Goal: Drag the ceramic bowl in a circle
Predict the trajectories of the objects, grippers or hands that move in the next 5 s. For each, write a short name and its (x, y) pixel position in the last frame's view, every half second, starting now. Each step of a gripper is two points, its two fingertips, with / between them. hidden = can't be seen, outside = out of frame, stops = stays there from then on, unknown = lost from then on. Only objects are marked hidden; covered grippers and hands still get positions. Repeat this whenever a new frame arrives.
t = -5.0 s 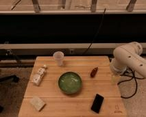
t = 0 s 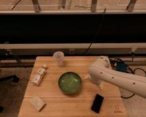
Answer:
robot's right gripper: (100, 89)/(85, 81) (96, 90)/(81, 83) (94, 90)/(78, 84) (92, 90)/(77, 85) (91, 90)/(76, 85) (91, 91)/(76, 86) (90, 91)/(75, 86) (90, 91)/(75, 86) (89, 91)/(74, 87) (89, 91)/(74, 87) (88, 92)/(73, 87)

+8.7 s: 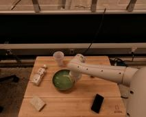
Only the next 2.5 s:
green ceramic bowl: (64, 80) (64, 80) (63, 80) (63, 79) (62, 77) (61, 76)
robot's right gripper: (75, 84)/(73, 83) (75, 84)/(73, 83) (74, 83)/(73, 82) (73, 80)/(71, 80) (72, 78)/(70, 78) (72, 77)/(71, 76)

